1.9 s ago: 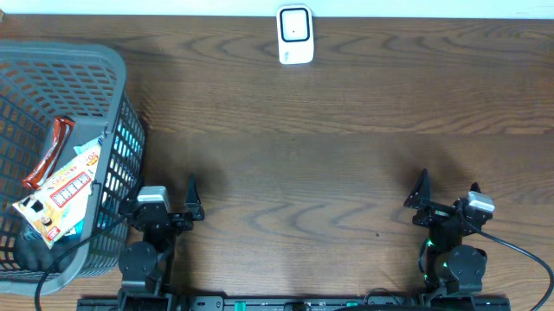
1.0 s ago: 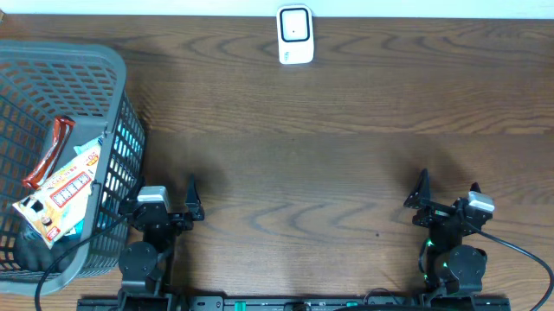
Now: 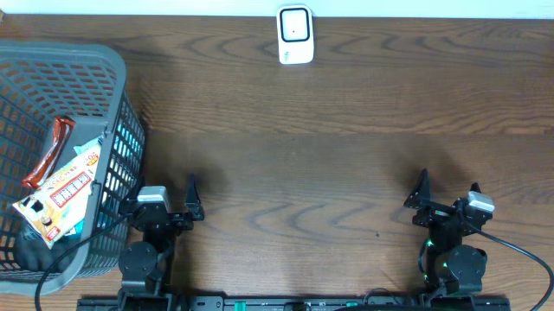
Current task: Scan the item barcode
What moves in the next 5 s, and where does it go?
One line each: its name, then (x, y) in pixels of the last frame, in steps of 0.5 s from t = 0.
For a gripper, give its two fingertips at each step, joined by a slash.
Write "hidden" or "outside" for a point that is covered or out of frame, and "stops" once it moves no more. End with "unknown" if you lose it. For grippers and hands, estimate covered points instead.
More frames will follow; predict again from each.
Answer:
robot's left gripper: (146, 177)/(192, 176) (146, 177)/(192, 176) (146, 177)/(192, 176) (146, 177)/(191, 176) (146, 177)/(192, 176) (146, 177)/(192, 176) (146, 177)/(191, 176) (146, 177)/(191, 176) (163, 171)/(207, 177) (164, 163)/(208, 173) (162, 139)/(207, 146)

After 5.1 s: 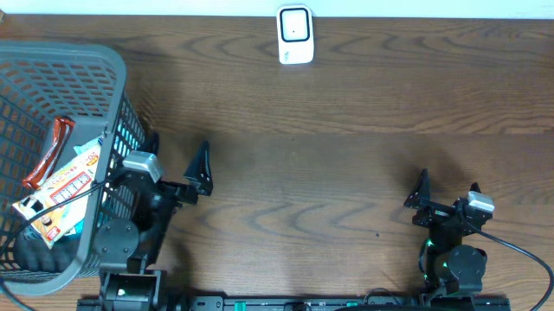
white and yellow printed bag: (62, 194) (62, 194) (62, 194) (62, 194) (62, 194) (62, 194) (63, 191) (66, 179) (50, 122) (141, 108) (230, 106)
robot's left gripper: (159, 133)/(205, 141) (164, 106)/(211, 122) (199, 111)/(238, 137) (71, 95)/(104, 70) (64, 169)/(67, 123) (82, 210)/(77, 167) (75, 218)/(67, 177) (78, 185)/(78, 184) (26, 139)/(26, 136) (66, 105)/(66, 103) (251, 107)/(253, 106)

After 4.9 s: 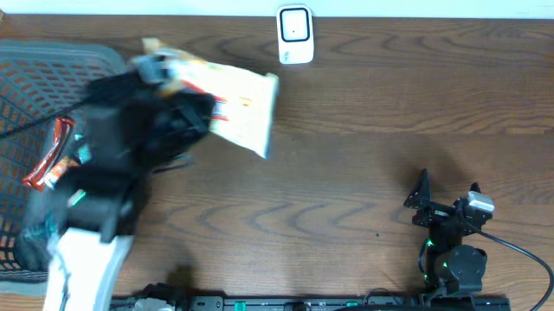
white and yellow printed bag: (213, 98) (299, 140) (298, 141) stops
robot's left gripper: (225, 102)/(226, 101) (288, 130)/(289, 130) (287, 140)/(288, 139) (275, 148)/(309, 136) (260, 112)/(304, 101) (66, 130)/(112, 92) (31, 215)/(41, 164) (73, 235)/(78, 194) (83, 239)/(84, 201) (83, 232)/(84, 210) (70, 219)/(68, 191)

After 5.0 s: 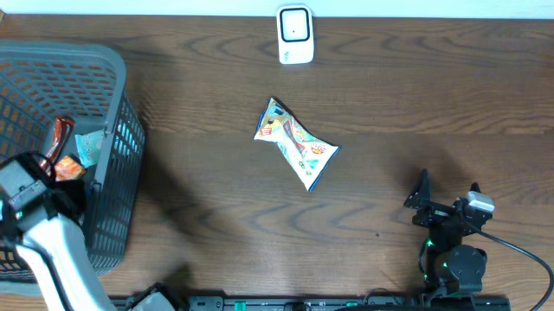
blue Listerine mouthwash bottle: hidden hidden (119, 124) (275, 106) (286, 112) (274, 126) stops
robot's left gripper: (70, 219)/(68, 191) (42, 168)/(31, 143) (140, 125)/(136, 103) (273, 117)/(292, 106) (279, 126)/(299, 116) (269, 141)/(297, 120) (242, 132)/(277, 112) (193, 128)/(240, 120) (131, 133)/(184, 114) outside/(37, 125) (24, 193)/(40, 148)

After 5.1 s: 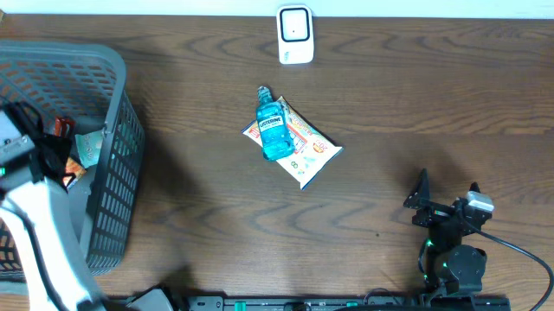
small orange packet: (64, 175) (64, 175) (65, 173) (63, 167) (58, 160) (52, 129) (146, 97) (292, 106) (345, 132) (344, 139) (344, 141)
robot's left gripper: (35, 191)/(49, 149) (47, 172)/(67, 137) (56, 178)/(76, 146) (60, 163)/(61, 161) (62, 170)/(63, 169) (22, 137)/(23, 135) (142, 81)/(144, 80) (320, 89)/(322, 89) (344, 128)/(347, 128) (321, 111)/(352, 106) (139, 70)/(183, 50)

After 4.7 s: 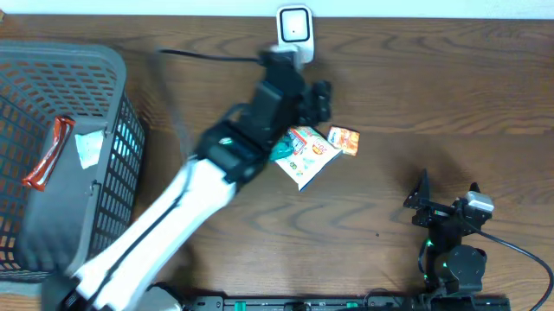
pale mint wipes packet: (93, 149) (93, 149) (93, 149) (93, 149) (90, 143) (50, 132) (161, 134) (249, 154) (322, 179) (330, 190) (338, 201)
robot's left gripper: (284, 83)/(322, 81) (55, 105)/(87, 69) (46, 156)/(55, 109) (93, 163)/(97, 125) (101, 142)/(102, 139) (41, 141)/(41, 137) (153, 113)/(156, 110) (280, 143)/(285, 141) (315, 168)/(329, 165) (325, 160)/(333, 159) (339, 184)/(340, 184)

